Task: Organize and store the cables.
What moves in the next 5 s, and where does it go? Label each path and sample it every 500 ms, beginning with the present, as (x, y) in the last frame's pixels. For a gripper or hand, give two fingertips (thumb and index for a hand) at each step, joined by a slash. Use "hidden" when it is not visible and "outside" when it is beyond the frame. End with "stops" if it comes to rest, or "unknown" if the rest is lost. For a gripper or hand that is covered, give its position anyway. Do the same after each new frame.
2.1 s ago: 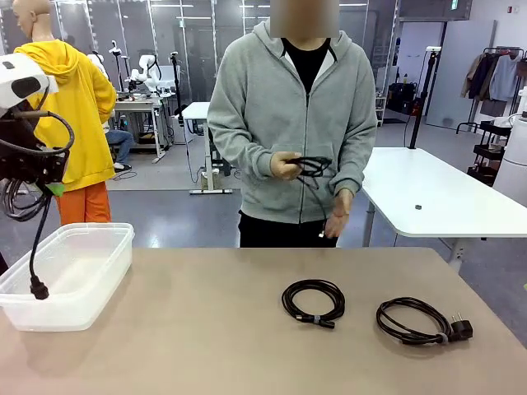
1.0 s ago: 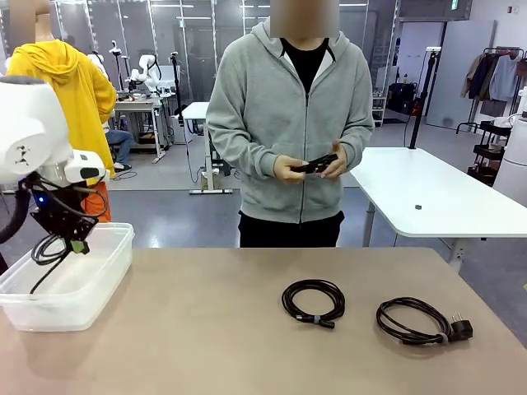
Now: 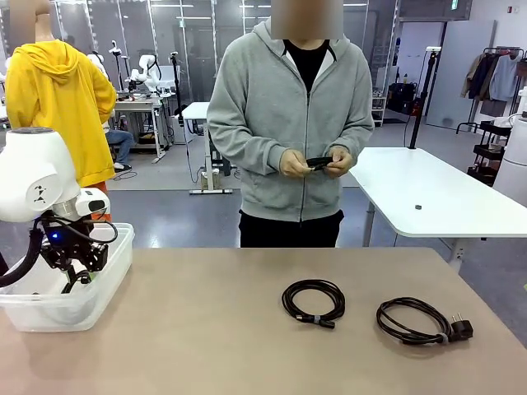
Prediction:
black USB extension cable: (316, 164) (314, 168) (313, 173) (316, 170) (315, 169) (316, 161) (311, 165) (322, 158) (345, 148) (363, 146) (381, 148)
hand on the left: (306, 160)/(310, 170) (315, 162)/(319, 171) (312, 165)/(316, 176) (315, 158)/(319, 166) (313, 159)/(316, 170) (310, 152)/(309, 165) (304, 159)/(305, 171) (321, 155)/(324, 165) (352, 144)/(355, 151) (380, 134)/(382, 140) (404, 149)/(406, 158)
hand on the right: (334, 156)/(327, 165) (326, 161)/(320, 171) (328, 162)/(319, 173) (327, 153)/(322, 165) (324, 156)/(318, 169) (331, 153)/(322, 169) (323, 156)/(318, 169) (330, 152)/(330, 162) (354, 140)/(358, 146) (375, 129)/(383, 135) (385, 134)/(392, 141)
robot's left gripper: (94, 279)/(72, 278) (96, 267)/(64, 265) (96, 261)/(59, 259) (97, 262)/(60, 260) (97, 262)/(60, 260) (97, 262)/(60, 260) (97, 262)/(60, 260) (96, 246)/(59, 245) (84, 230)/(48, 230) (43, 261)/(18, 252) outside
robot's right gripper: outside outside outside outside outside outside outside outside outside/(521, 280) (521, 256)/(503, 276) (480, 262)/(488, 296)

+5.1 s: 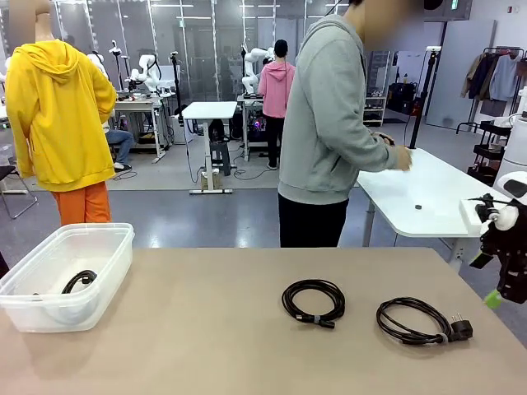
coiled black power cord with plug: (420, 322) (420, 322) (420, 322) (420, 322) (420, 322) (421, 323) (424, 318) (427, 311) (426, 283) (393, 265) (330, 267)
black USB extension cable: (385, 148) (393, 152) (399, 155) (390, 150) (349, 148) (309, 153) (305, 154) (311, 155) (322, 158) (329, 157) (327, 156)
small gray cable tie: (418, 207) hidden hidden hidden hidden (284, 145) (290, 148) (298, 152) (309, 153) (314, 151) hidden
hand on the left: (409, 153)/(411, 163) (413, 185)/(416, 186) (406, 158)/(409, 162) (385, 139)/(383, 146) (336, 138)/(335, 144) (292, 143)/(291, 148) (289, 147)/(289, 152) (297, 150)/(298, 156) (307, 151)/(309, 156) stops
hand on the right: (387, 136)/(393, 142) (396, 138)/(395, 145) (401, 140)/(397, 147) (386, 133)/(383, 141) (342, 131)/(337, 140) (299, 134)/(295, 143) (296, 136)/(293, 146) (302, 137)/(301, 147) (312, 139)/(312, 150) (318, 139)/(317, 150) (316, 138)/(315, 149)
robot's right gripper: (476, 266)/(487, 301) (476, 268)/(489, 303) (456, 289)/(479, 326) (442, 306)/(462, 342) (431, 324)/(451, 359) (436, 337)/(449, 361) (438, 342)/(443, 352) (439, 337)/(442, 343) (440, 282)/(442, 288) (411, 267)/(413, 273) (334, 269)/(335, 275)

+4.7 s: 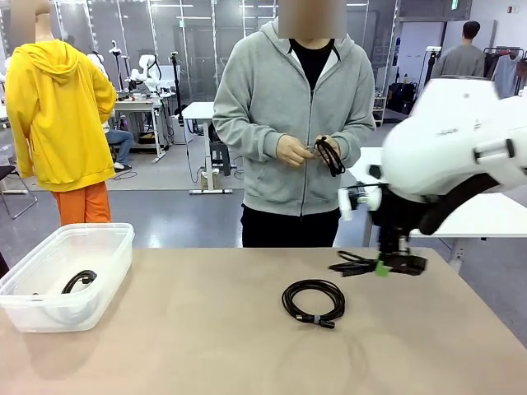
coiled black power cord with plug: (373, 264) (301, 269) (254, 285) (245, 305) (245, 320) stops
black USB extension cable: (330, 156) (325, 156) (319, 156) (320, 159) (323, 165) (318, 166) (313, 167) (309, 167) (308, 166) (309, 165) (305, 159)
small gray cable tie: (313, 149) hidden hidden (304, 148) (304, 151) (308, 149) (313, 148) (313, 147) (315, 146) (316, 145) (314, 137)
hand on the left: (310, 152)/(314, 156) (306, 150)/(308, 155) (302, 147)/(304, 152) (303, 147)/(305, 154) (302, 151)/(305, 159) (306, 150)/(310, 154) (310, 149)/(315, 149) (303, 153)/(314, 146) (302, 155)/(317, 145) (312, 151)/(319, 142) (310, 148)/(316, 137)
robot's left gripper: outside outside outside outside outside outside (33, 294)/(38, 264) (93, 301)/(99, 271) (141, 313)/(148, 281) (193, 335)/(201, 300) (201, 331)/(207, 297)
robot's right gripper: (384, 267)/(385, 273) (303, 268)/(303, 273) (255, 287)/(254, 292) (246, 311)/(244, 317) (246, 312)/(239, 331) (255, 294)/(243, 321) (303, 268)/(295, 295) (409, 262)/(415, 290) (519, 268)/outside outside outside

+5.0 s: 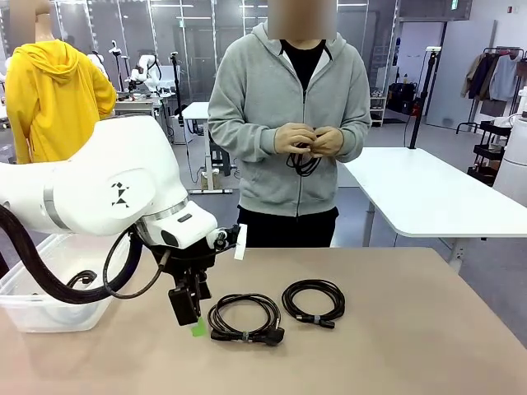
coiled black power cord with plug: (245, 320) (245, 320) (245, 320) (245, 320) (245, 320) (245, 320) (245, 319) (245, 316) (246, 288) stops
black USB extension cable: (305, 159) (306, 155) (305, 151) (305, 152) (305, 153) (307, 153) (308, 154) (307, 153) (310, 151) (302, 156) (290, 176)
small gray cable tie: (314, 137) (311, 134) (309, 130) (310, 132) (311, 134) (312, 133) (313, 132) (311, 131) (313, 130) (303, 142) (281, 174)
hand on the left: (310, 148)/(316, 137) (309, 141)/(311, 132) (307, 136)/(311, 128) (307, 137)/(311, 130) (308, 139)/(312, 133) (309, 139)/(312, 133) (310, 139)/(313, 132) (309, 137)/(312, 130) (310, 138)/(314, 132) (300, 140)/(302, 147) (276, 170)/(277, 179)
hand on the right: (316, 132)/(314, 142) (314, 129)/(310, 137) (312, 124)/(309, 135) (312, 125)/(310, 136) (311, 127)/(312, 137) (312, 127)/(313, 136) (313, 126)/(313, 135) (312, 125)/(312, 135) (313, 124)/(315, 132) (306, 136)/(309, 145) (298, 174)/(304, 184)
robot's left gripper: (201, 331)/(207, 297) (205, 333)/(212, 299) (243, 334)/(246, 303) (247, 338)/(248, 306) (246, 353)/(246, 322) (250, 357)/(249, 329) (250, 351)/(250, 334) (250, 344)/(250, 337) (249, 307)/(250, 300) (249, 302)/(251, 295) (249, 297)/(250, 290)

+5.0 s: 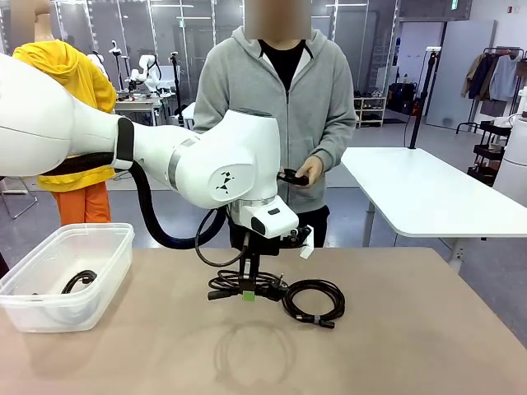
coiled black power cord with plug: (248, 285) (173, 240) (86, 236) (69, 250) (70, 270) (71, 281) stops
black USB extension cable: (290, 176) (314, 197) (383, 260) (403, 296) (407, 311) stops
small gray cable tie: (281, 174) (297, 198) (361, 265) (380, 297) (383, 309) stops
hand on the left: (276, 170)/(277, 179) (274, 195)/(276, 203) (235, 216)/(232, 223) (235, 227)/(231, 233) (238, 237)/(234, 243) (239, 243)/(235, 249) (245, 237)/(241, 243) (248, 227)/(245, 233) (234, 234)/(231, 241) (219, 238)/(215, 245) (207, 240)/(204, 247)
hand on the right: (298, 174)/(304, 184) (326, 194)/(333, 201) (400, 258)/(412, 259) (406, 261)/(417, 264) (365, 235)/(372, 240) (334, 222)/(338, 227) (339, 231)/(343, 236) (344, 242)/(348, 248) (329, 241)/(333, 247) (313, 240)/(316, 246) (303, 238)/(306, 245)
robot's left gripper: (249, 297)/(250, 290) (171, 246)/(175, 240) (75, 246)/(80, 240) (52, 253)/(54, 247) (75, 277)/(74, 272) (71, 278)/(69, 262) (69, 275)/(66, 253) stops

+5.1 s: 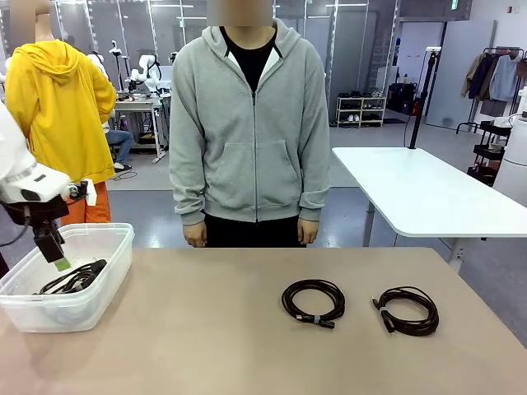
hand on the left: (205, 240)/(202, 247) (218, 242)/(215, 248) stops
robot's left gripper: (65, 270)/(62, 247) (77, 258)/(88, 228) (132, 280)/(150, 247) (132, 279)/(150, 246) (159, 279)/(175, 248) (240, 295)/(253, 267) (257, 296)/(266, 267) (266, 297)/(273, 268) (306, 311)/(305, 280) (322, 323)/(318, 292) (322, 331)/(318, 301)

